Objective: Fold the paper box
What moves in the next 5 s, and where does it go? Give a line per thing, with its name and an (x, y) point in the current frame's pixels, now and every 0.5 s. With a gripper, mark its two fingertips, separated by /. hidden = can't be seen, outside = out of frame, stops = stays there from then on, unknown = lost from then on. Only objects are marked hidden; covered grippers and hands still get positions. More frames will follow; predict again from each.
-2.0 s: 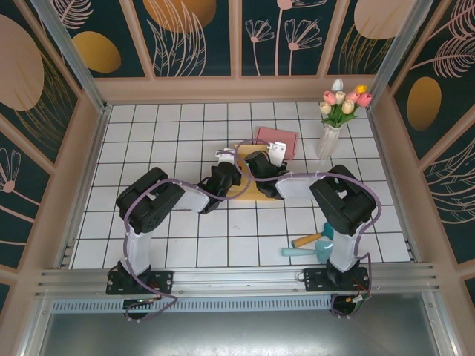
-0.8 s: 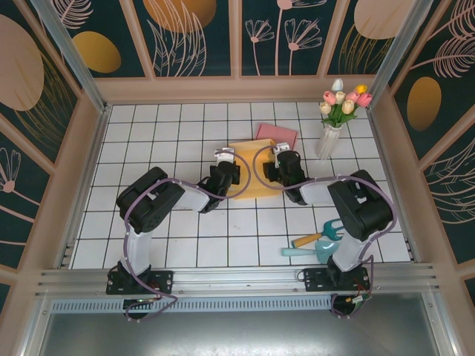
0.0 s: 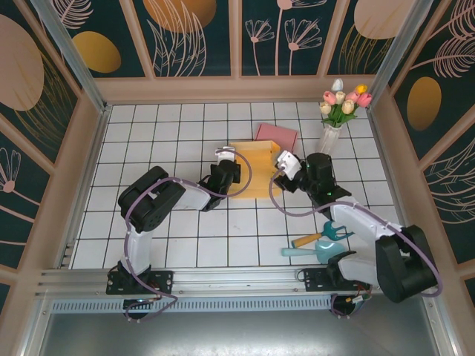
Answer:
robot's left gripper: (230, 160)/(230, 160) (230, 161)/(230, 161) (228, 175)/(229, 175) (227, 177)/(228, 177) (219, 160)/(228, 161) (217, 170)/(229, 174) (224, 162)/(235, 166) (231, 162)/(236, 164) (229, 160)/(229, 160) (228, 160)/(228, 160) (225, 170)/(226, 170)
robot's right gripper: (273, 173)/(283, 161) (287, 173)/(294, 160) (282, 168)/(288, 155) (279, 168)/(285, 154) (276, 156)/(285, 146) (284, 159)/(294, 151) (287, 163)/(295, 154) (269, 163)/(275, 153) (263, 157)/(269, 149) (258, 149)/(265, 143) (257, 155)/(264, 149)

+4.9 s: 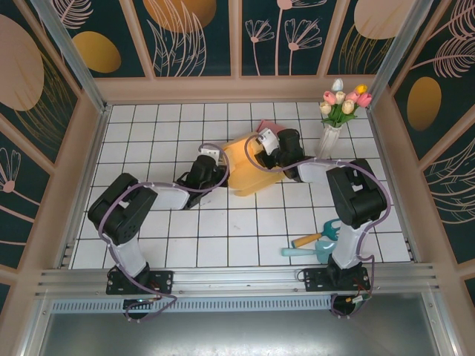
yellow paper box: (251, 163) (250, 168) (250, 171) (250, 170) (249, 169) (247, 169) (243, 169) (234, 169) (230, 168) (228, 178) (225, 191)
robot's left gripper: (227, 168)/(227, 168) (217, 173)/(217, 173) (210, 172)/(229, 176) (212, 162)/(232, 165) (211, 162)/(229, 166) (212, 159)/(227, 162) (218, 159)/(224, 161) (208, 153)/(209, 153) (206, 151)/(208, 151) (205, 156)/(207, 156) (204, 166)/(205, 166)
robot's right gripper: (257, 153)/(264, 148) (263, 159)/(273, 154) (284, 149)/(296, 145) (270, 141)/(279, 137) (251, 131)/(261, 128) (253, 136)/(263, 132) (253, 138)/(262, 134) (247, 143)/(256, 139) (247, 146)/(255, 143) (252, 156)/(261, 153) (265, 164)/(275, 160)

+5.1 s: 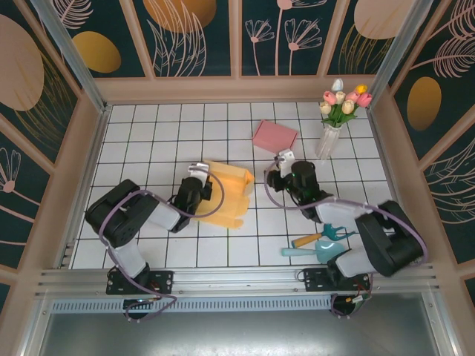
yellow paper box: (224, 194) (220, 210) (220, 210) (221, 208) (226, 205) (234, 200) (237, 192) stops
robot's left gripper: (204, 174)/(205, 174) (208, 184)/(209, 184) (209, 184)/(210, 185) (210, 183)/(211, 183) (210, 184)/(211, 185) (212, 187)/(214, 188) (212, 185)/(213, 185) (208, 186)/(209, 186) (210, 188)/(211, 187) stops
robot's right gripper: (267, 169)/(277, 165) (263, 206)/(272, 199) (252, 213)/(259, 204) (244, 210)/(249, 201) (244, 197)/(253, 190) (256, 181)/(256, 181) (260, 172)/(261, 172) (252, 172)/(254, 172) (251, 177)/(257, 174) (252, 170)/(259, 168) (250, 171)/(261, 166)

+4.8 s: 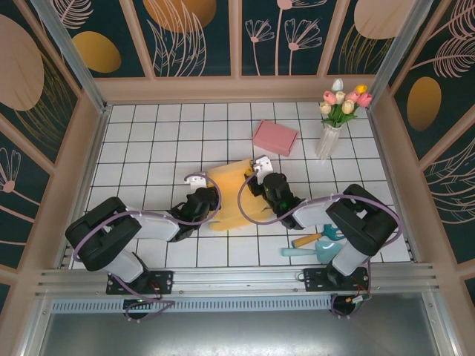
yellow paper box: (236, 194) (237, 194) (239, 193) (240, 191) (244, 193) (243, 200) (246, 188) (249, 175) (251, 177) stops
robot's left gripper: (212, 187)/(213, 187) (215, 187)/(216, 187) (217, 185)/(218, 185) (215, 182)/(217, 182) (231, 168)/(232, 169) (240, 179)/(241, 180) (237, 173)/(237, 174) (237, 163)/(238, 164) (236, 158)/(242, 168) (238, 135)/(252, 144) (225, 153)/(247, 154)
robot's right gripper: (250, 171)/(260, 166) (252, 169)/(263, 164) (258, 164)/(261, 163) (256, 170)/(269, 166) (276, 165)/(290, 163) (287, 173)/(303, 172) (288, 179)/(303, 180) (286, 177)/(300, 179) (289, 175)/(303, 176) stops

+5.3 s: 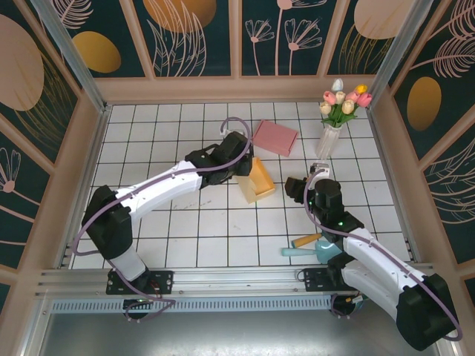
yellow paper box: (253, 179) (253, 181) (238, 185) (239, 182) (240, 183) (241, 186) stops
robot's left gripper: (235, 160)/(246, 161) (241, 154)/(241, 154) (234, 161)/(234, 162) (242, 166)/(242, 166) (242, 168)/(242, 168) (242, 172)/(242, 172) (245, 173)/(245, 174) (246, 175)/(246, 175) (246, 177)/(246, 177) (246, 177)/(246, 178) (200, 152)/(216, 162)
robot's right gripper: (290, 178)/(304, 179) (289, 178)/(304, 179) (282, 182)/(295, 182) (282, 177)/(296, 172) (284, 168)/(295, 153) (285, 167)/(293, 150) (278, 169)/(284, 153) (267, 180)/(271, 164) (264, 182)/(266, 169) (263, 179)/(264, 177) (264, 176)/(264, 175)

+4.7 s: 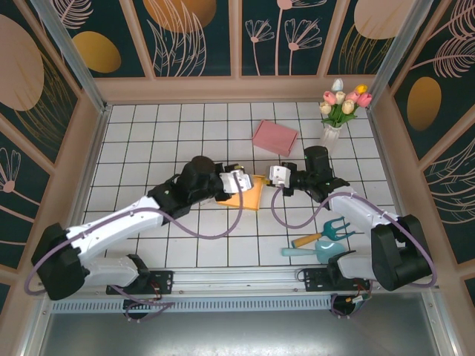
robot's left gripper: (242, 170)/(244, 178) (169, 143)/(194, 142) (192, 146)/(215, 137) (213, 165)/(228, 155) (225, 169)/(238, 161) (219, 182)/(232, 175) (212, 184)/(225, 177) (206, 189)/(219, 183) (202, 194)/(216, 186) (194, 196)/(210, 187) (195, 197)/(213, 181)
robot's right gripper: (263, 178)/(263, 177) (264, 175)/(264, 174) (263, 176)/(263, 175) (264, 173)/(265, 172) (264, 172)/(264, 171) (264, 183)/(264, 176) (275, 187)/(276, 174) (262, 161)/(272, 154) (252, 182)/(264, 181) stops

